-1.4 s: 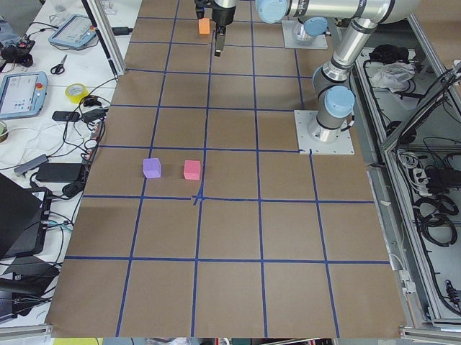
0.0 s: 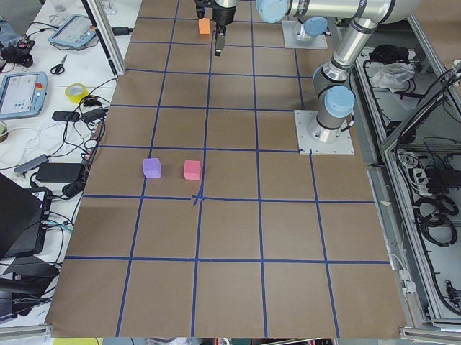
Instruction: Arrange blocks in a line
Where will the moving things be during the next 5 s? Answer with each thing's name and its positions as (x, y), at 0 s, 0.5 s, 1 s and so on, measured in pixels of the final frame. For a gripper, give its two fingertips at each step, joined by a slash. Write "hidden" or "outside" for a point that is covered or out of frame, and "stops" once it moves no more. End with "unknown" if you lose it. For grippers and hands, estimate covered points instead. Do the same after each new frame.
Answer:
robot's right gripper: outside outside outside outside (203, 6)/outside (201, 19)/(200, 10) (202, 26)/(201, 17) (202, 29)/(202, 20) (203, 31)/(202, 23) (201, 28)/(201, 22) (197, 25)/(197, 19)

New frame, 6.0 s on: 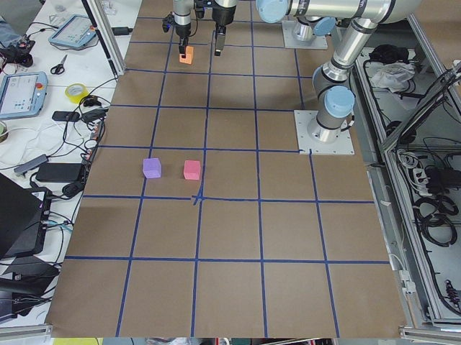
orange block: (187, 55) (186, 63) (185, 72) (184, 73) (184, 73) (184, 73) (184, 73) (184, 73) (184, 73) (184, 73) (181, 79)
robot's left gripper: (217, 56)/(217, 41) (217, 56)/(217, 41) (217, 54)/(217, 39) (215, 53)/(215, 38) (216, 53)/(217, 38) (213, 63)/(213, 47) (192, 72)/(196, 58) (186, 72)/(191, 60) (181, 75)/(187, 63) (182, 78)/(186, 66) (180, 78)/(183, 70)
robot's right gripper: (184, 59)/(185, 53) (182, 72)/(184, 66) (182, 77)/(184, 70) (180, 74)/(185, 64) (179, 52)/(185, 42) (185, 15)/(187, 5) outside outside outside outside outside

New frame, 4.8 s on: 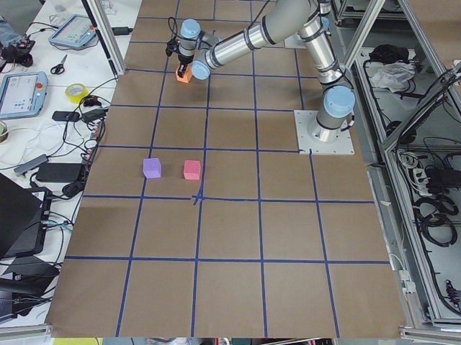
orange block: (184, 73) (177, 87) (169, 101) (166, 122) (167, 148) (169, 163) (169, 165) (169, 166) stops
robot's left gripper: (181, 78)/(185, 69) (171, 80)/(174, 72) (164, 101)/(165, 93) (165, 125)/(164, 116) (165, 152)/(166, 142) (168, 167)/(169, 157) (167, 170)/(168, 159) (167, 168)/(168, 157) (168, 169)/(168, 159) stops

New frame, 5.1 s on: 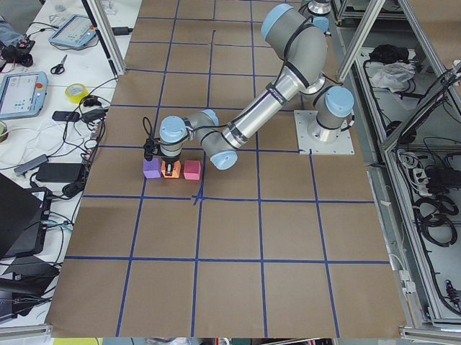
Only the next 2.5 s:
robot's left gripper: (169, 172)/(170, 162) (169, 174)/(171, 160) (173, 165)/(174, 146) (190, 125)/(192, 105) (202, 67)/(204, 51) (214, 46)/(216, 32)

